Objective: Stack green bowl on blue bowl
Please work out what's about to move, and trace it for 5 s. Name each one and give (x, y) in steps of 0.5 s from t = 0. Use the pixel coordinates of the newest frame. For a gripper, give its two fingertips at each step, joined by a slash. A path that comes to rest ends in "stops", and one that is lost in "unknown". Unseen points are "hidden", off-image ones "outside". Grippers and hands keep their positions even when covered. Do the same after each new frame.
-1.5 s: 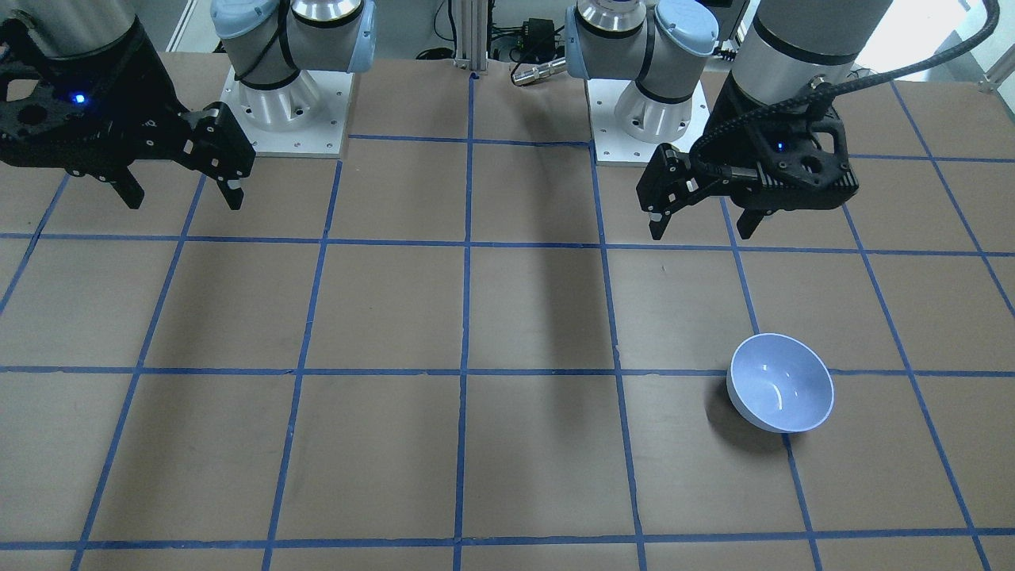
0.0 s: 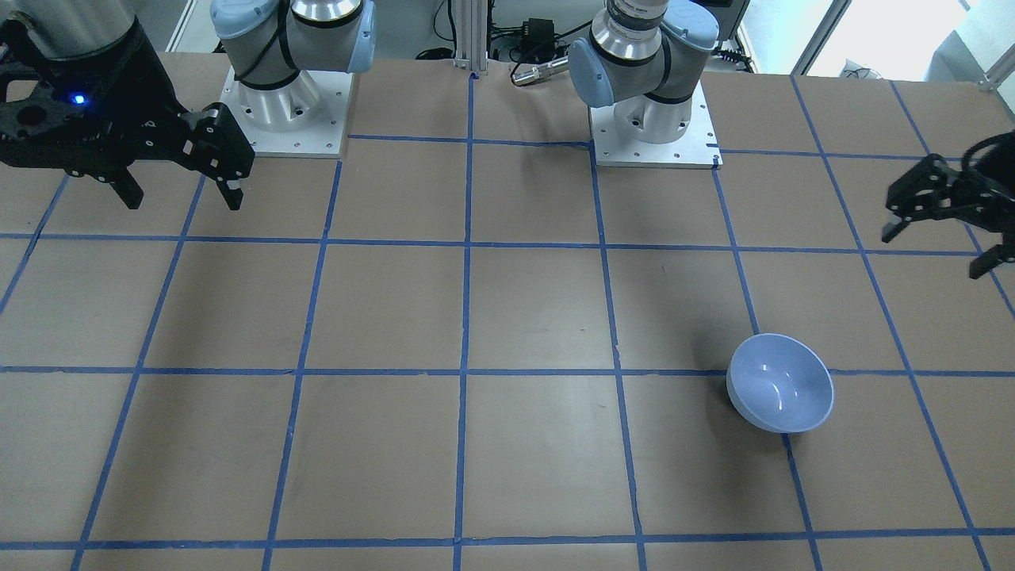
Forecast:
robot's left gripper: (965, 272)/(884, 239) outside outside outside outside outside outside outside outside outside (873, 312)/(871, 309)

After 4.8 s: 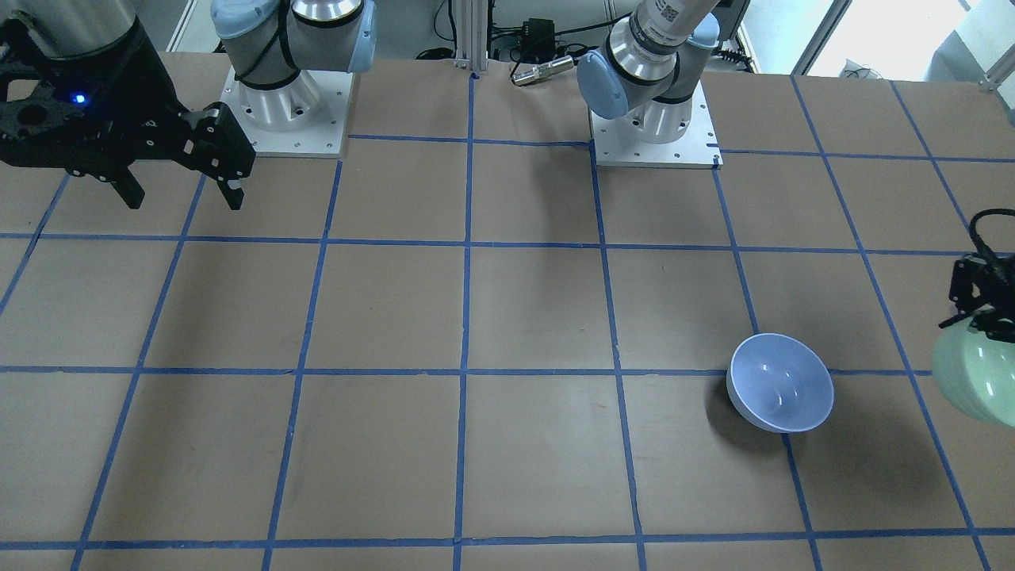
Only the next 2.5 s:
green bowl: (991, 373) (916, 373) (840, 373) (799, 375) (788, 378) (783, 379)
robot's left gripper: (946, 331)/(943, 328) (803, 308)/(800, 306) (757, 334)/(754, 332) (764, 356)/(745, 342) (803, 351)/(748, 313) (834, 267)/(761, 233)

